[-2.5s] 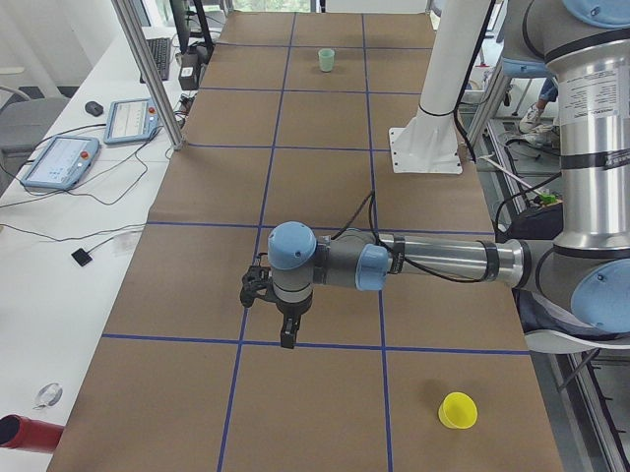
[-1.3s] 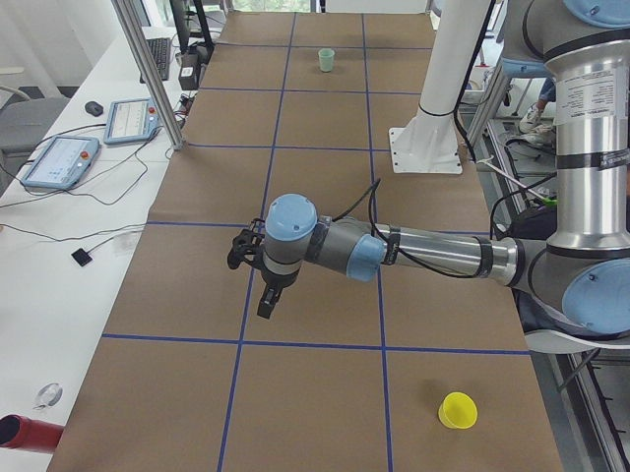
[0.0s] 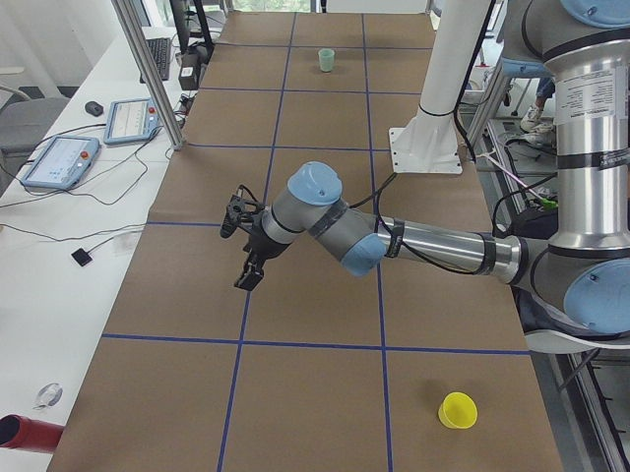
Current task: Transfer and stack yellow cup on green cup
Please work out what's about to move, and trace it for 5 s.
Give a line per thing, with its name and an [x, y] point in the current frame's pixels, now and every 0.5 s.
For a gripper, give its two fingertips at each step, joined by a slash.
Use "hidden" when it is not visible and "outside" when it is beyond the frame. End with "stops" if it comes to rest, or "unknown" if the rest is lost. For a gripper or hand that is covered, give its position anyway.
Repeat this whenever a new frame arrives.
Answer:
robot's left gripper: [237, 286]/[245, 254] [248, 297]/[244, 268] [283, 330]/[261, 307] [332, 372]/[294, 358] [383, 377]/[339, 381] [427, 370]/[389, 389] [441, 370]/[411, 396] [444, 374]/[419, 402] [447, 380]/[425, 409] [449, 386]/[428, 415] [454, 390]/[435, 420]
robot's right gripper: [321, 15]/[321, 6] [321, 15]/[322, 6] [322, 15]/[322, 6] [322, 17]/[321, 8] [322, 18]/[321, 9] [321, 20]/[320, 10] [320, 22]/[319, 13] [320, 25]/[318, 16] stops

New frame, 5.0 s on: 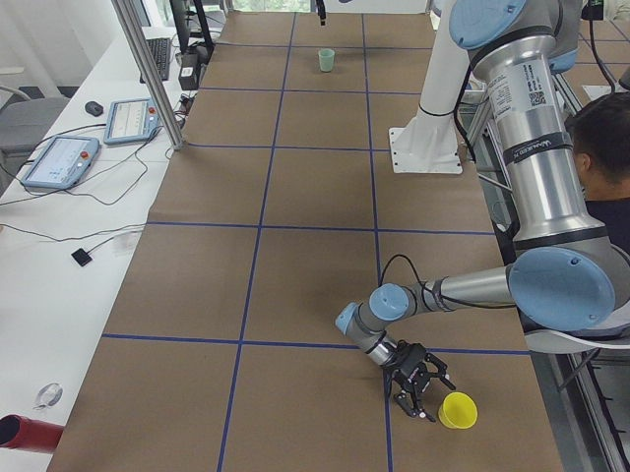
yellow cup: [458, 410] [459, 410] [461, 412] [463, 413] [463, 416] [471, 426] [486, 445] [478, 459] [436, 466] [393, 470] [321, 428]
robot's left gripper: [455, 390]/[436, 419] [463, 391]/[448, 422] [469, 399]/[456, 432] [473, 406]/[462, 439] [473, 411]/[463, 436] [490, 419]/[479, 445] [513, 443]/[498, 469] [503, 470]/outside outside outside outside/[318, 468]

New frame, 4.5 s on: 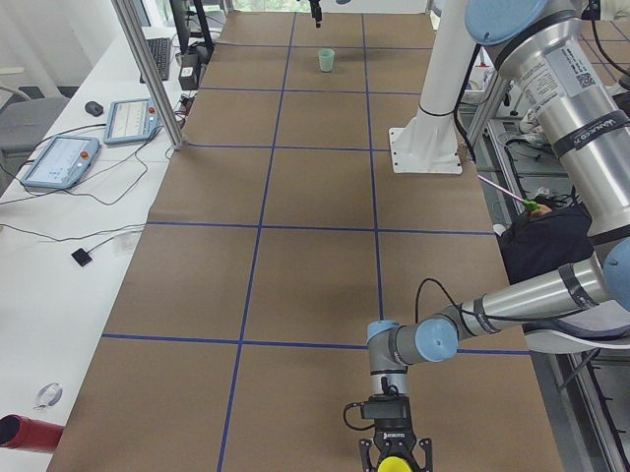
yellow cup: [395, 470] [323, 429] [268, 372] [250, 283] [232, 194] [256, 151] [288, 122] [305, 111] [319, 101] stops
robot's left gripper: outside outside/[320, 470] [257, 398]/[242, 376] [207, 307]/[203, 284] [211, 212]/[220, 194] [252, 141]/[268, 131] [281, 126]/[298, 120] [301, 112]/[318, 107] [314, 105]/[331, 100] stops
robot's right gripper: [315, 29]/[311, 20] [312, 29]/[307, 20] [307, 28]/[301, 19] [303, 26]/[297, 17] [299, 24]/[292, 16] [291, 24]/[283, 16] [282, 31]/[276, 27] [290, 52]/[284, 51] [308, 74]/[304, 73] [319, 88]/[316, 85] [323, 95]/[320, 90]

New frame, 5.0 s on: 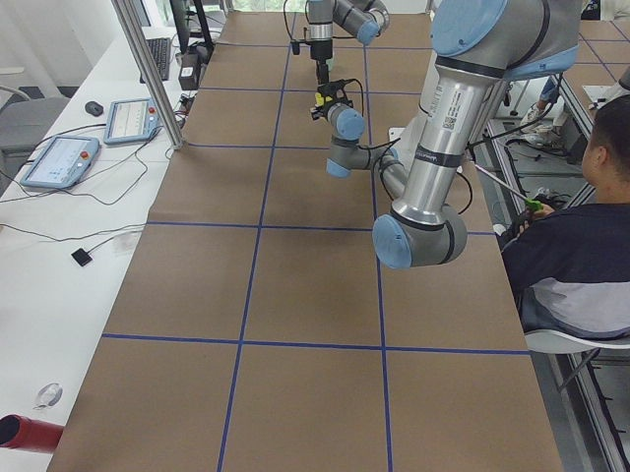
yellow cup: [323, 102] [324, 103] [324, 103] [322, 102] [310, 93] [298, 84] [293, 76] [287, 64] [282, 53] [284, 44] [293, 36]
robot's left gripper: [317, 107]/[334, 102] [318, 107]/[335, 102] [318, 108]/[340, 101] [318, 108]/[341, 101] [318, 108]/[340, 101] [310, 110]/[332, 102] [290, 135]/[309, 126] [259, 179]/[276, 170] [238, 236]/[255, 222] [231, 276]/[251, 256] [244, 324]/[259, 294]
robot's right gripper: [323, 96]/[320, 90] [325, 101]/[322, 96] [325, 97]/[325, 97] [323, 97]/[323, 96] [315, 92]/[315, 92] [296, 75]/[296, 75] [283, 60]/[284, 60] [277, 50]/[277, 49] [276, 44]/[276, 44] [280, 33]/[280, 32] [287, 23]/[287, 23]

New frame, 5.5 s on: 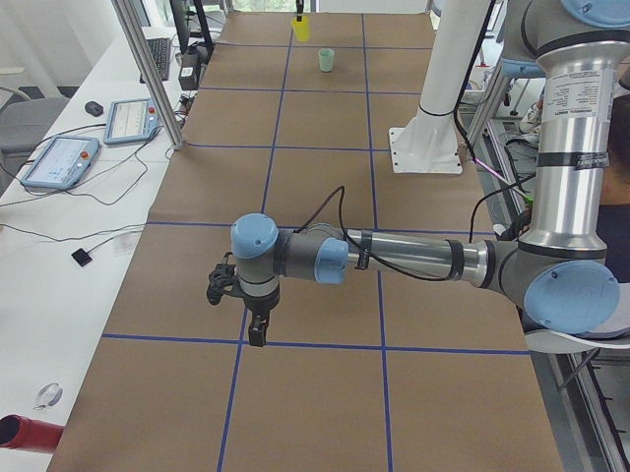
yellow cup: [300, 29] [315, 31] [325, 34] [325, 37] [326, 41] [325, 43] [325, 46] [325, 49] [326, 53] stops
robot's left gripper: [266, 343]/[273, 309] [273, 340]/[277, 306] [280, 337]/[284, 303] [282, 336]/[286, 302] [282, 337]/[287, 303] [282, 337]/[287, 303] [282, 337]/[287, 303] [282, 337]/[287, 304] [283, 339]/[287, 305] [285, 342]/[289, 308] [290, 349]/[292, 315]
robot's right gripper: [301, 22]/[301, 22] [315, 24]/[315, 24] [322, 30]/[322, 30] [324, 35]/[324, 35] [322, 36]/[322, 35] [320, 38]/[320, 38] [320, 39]/[320, 39] [320, 41]/[318, 37] [318, 30]/[315, 23] [319, 10]/[316, 1] [322, 9]/outside

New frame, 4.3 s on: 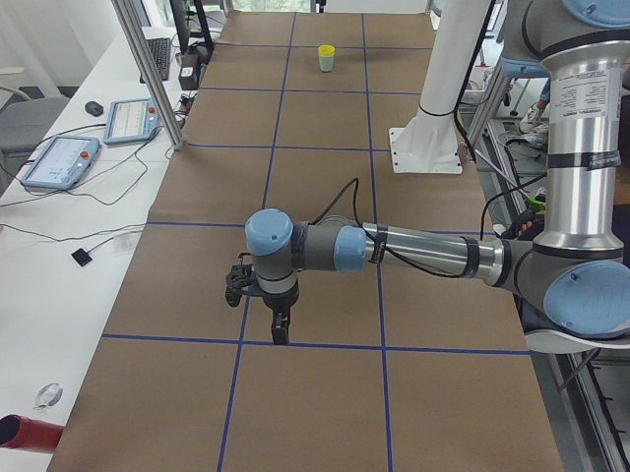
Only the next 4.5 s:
robot's left gripper: [284, 340]/[288, 307] [289, 348]/[291, 314] [292, 349]/[292, 314] [285, 343]/[287, 307] [279, 346]/[289, 312] [288, 357]/[299, 323] [290, 360]/[301, 325] stops

